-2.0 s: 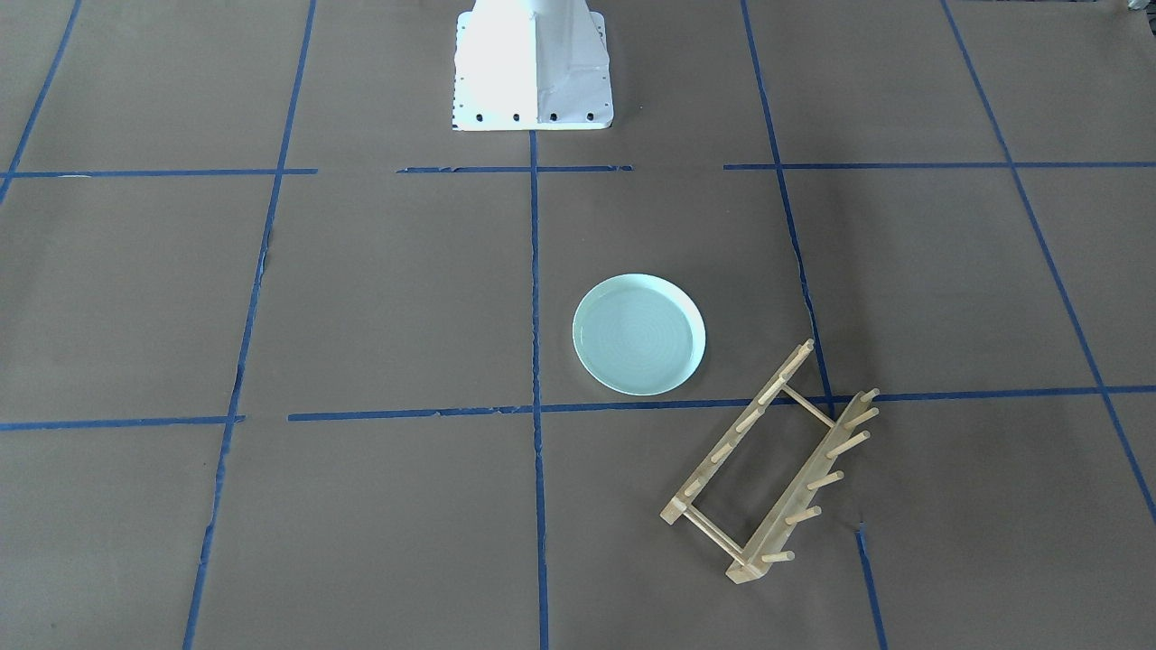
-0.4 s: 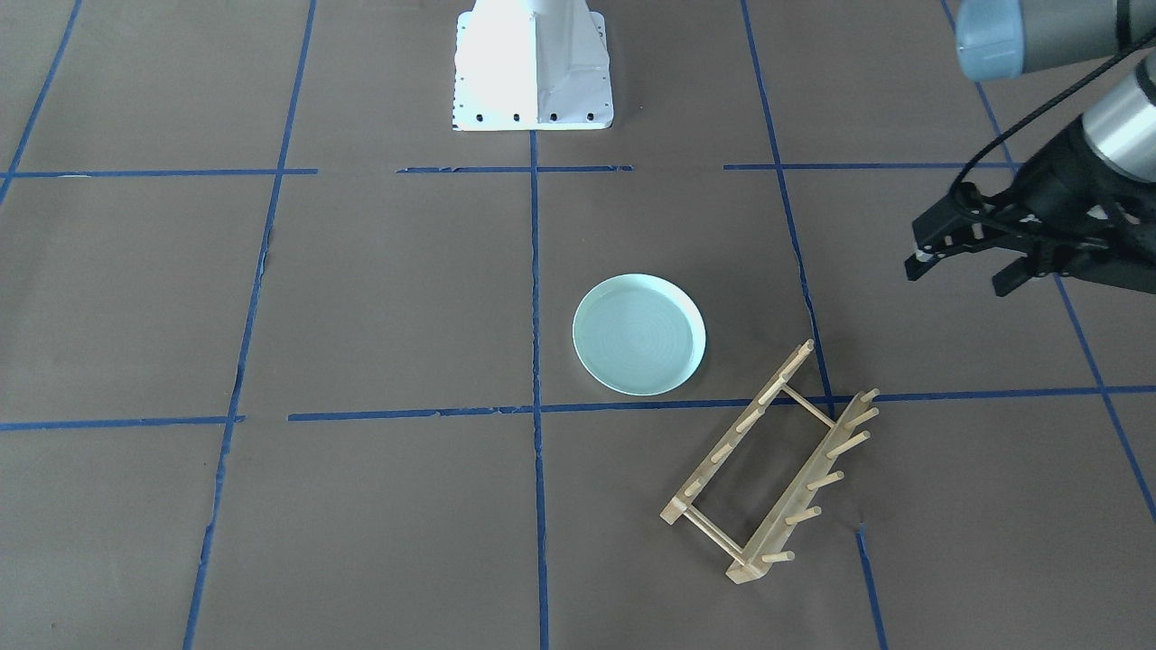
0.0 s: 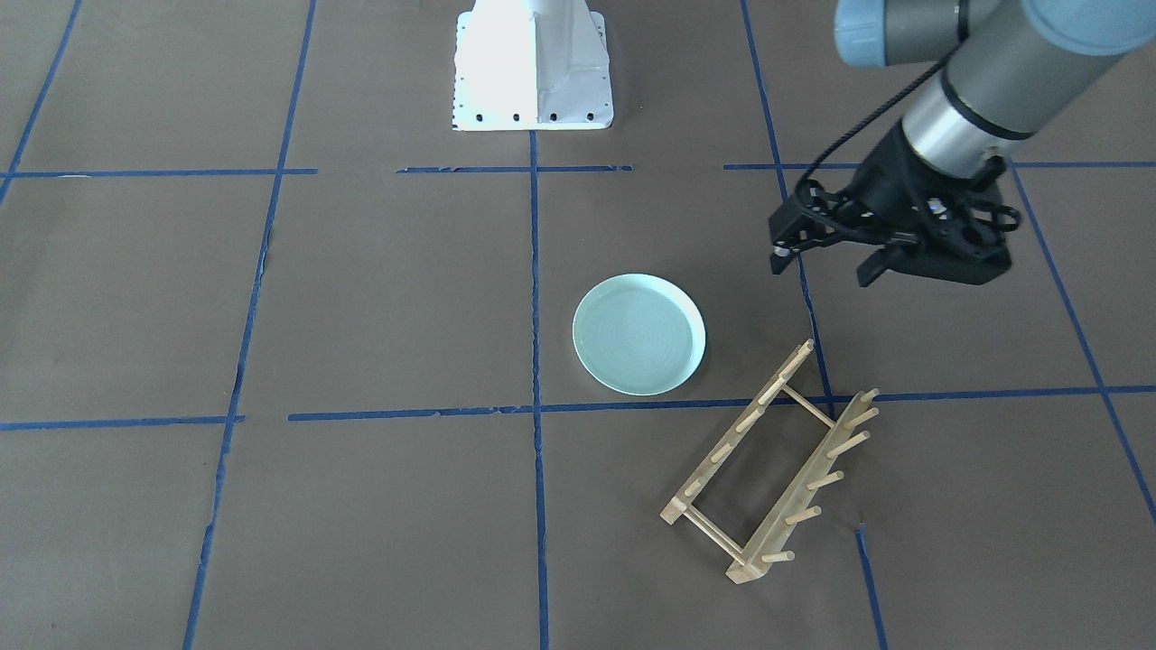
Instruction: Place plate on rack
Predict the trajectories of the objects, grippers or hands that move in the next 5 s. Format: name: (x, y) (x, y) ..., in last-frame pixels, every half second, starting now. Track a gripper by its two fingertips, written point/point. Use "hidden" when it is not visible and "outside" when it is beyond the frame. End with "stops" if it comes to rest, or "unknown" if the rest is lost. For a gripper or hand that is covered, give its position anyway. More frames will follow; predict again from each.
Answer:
light green plate: (639, 334) (639, 334) (639, 334) (639, 334) (639, 334) (639, 334) (638, 334) (632, 330) (630, 317) (656, 274) (687, 245)
robot's left gripper: (829, 277)/(750, 265) (658, 264)/(584, 265) (598, 296)/(532, 299) (602, 323)/(540, 326) (603, 332)/(544, 334) (597, 336)/(552, 337) (590, 337)/(559, 339) (576, 338)/(573, 338) (565, 311)/(563, 311) (585, 242)/(582, 242) (639, 204)/(637, 203)

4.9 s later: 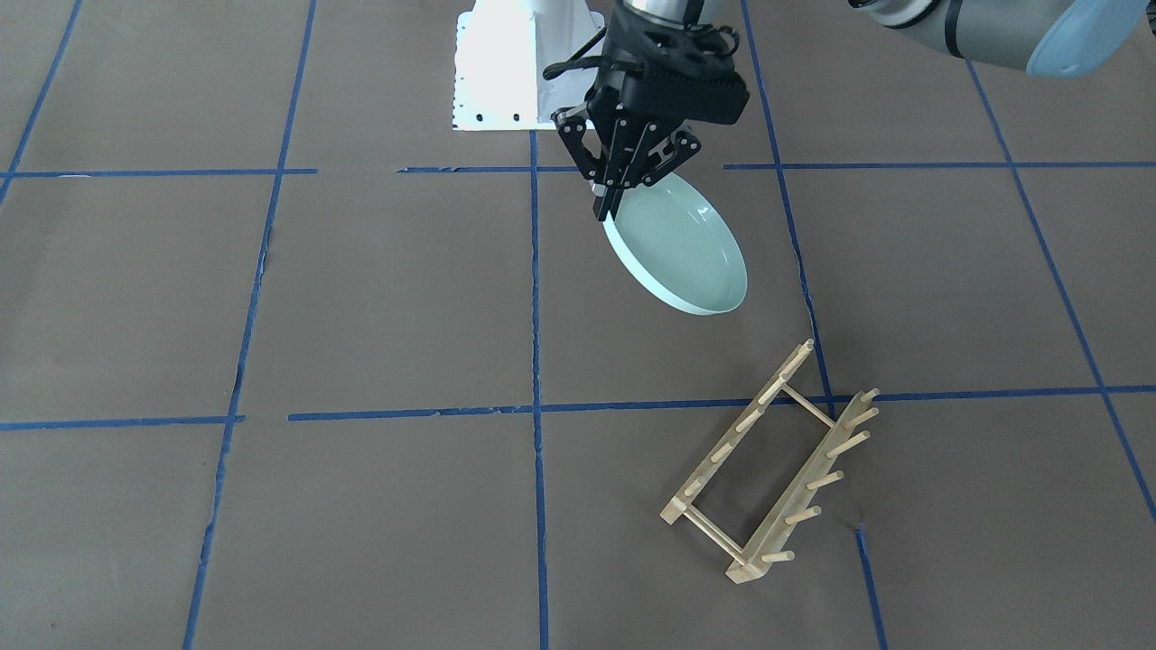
light green plate: (676, 242) (721, 253) (757, 325) (791, 404) (817, 464) (824, 486) (815, 493) (792, 482) (777, 481) (770, 489) (763, 497)
robot's left gripper: (626, 206)/(623, 206) (680, 214)/(678, 214) (714, 231)/(713, 230) (786, 345)/(786, 344) (850, 441)/(851, 441) (857, 469)/(858, 468) (848, 479)/(849, 479) (820, 473)/(821, 473) (802, 463)/(803, 463) (799, 464)/(803, 464) (803, 454)/(816, 452)

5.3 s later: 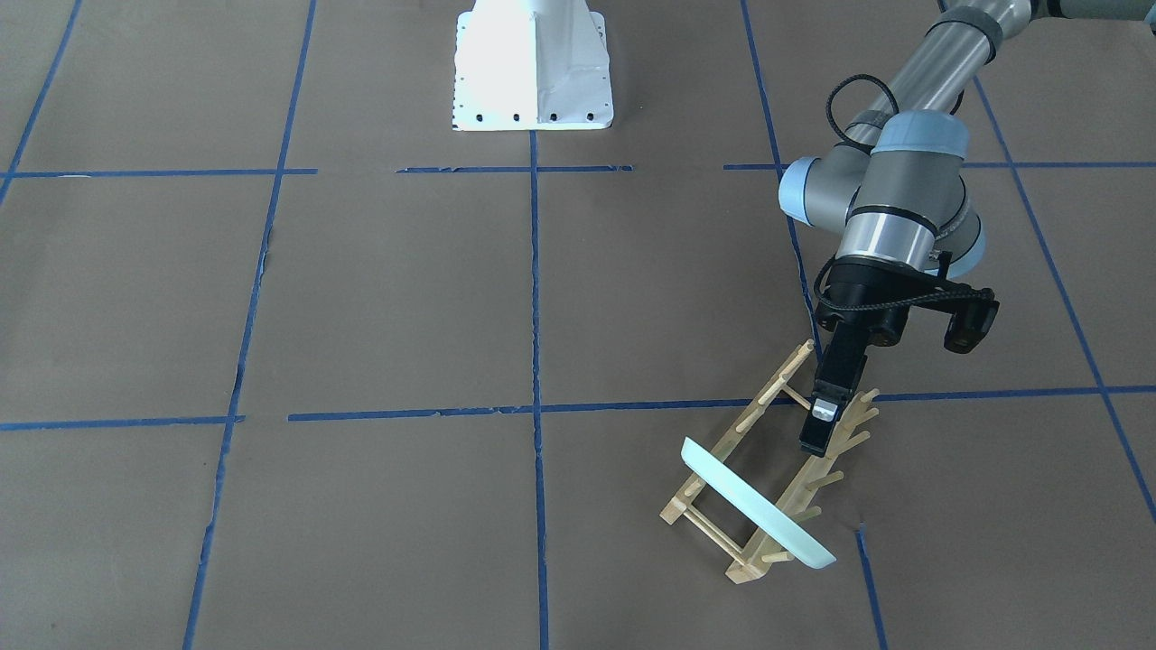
robot's left gripper: (812, 456)/(811, 448) (849, 436)/(805, 414) (926, 411)/(846, 396) (1059, 408)/(962, 393) (1148, 385)/(1050, 369) outside/(1150, 320) outside outside outside stops

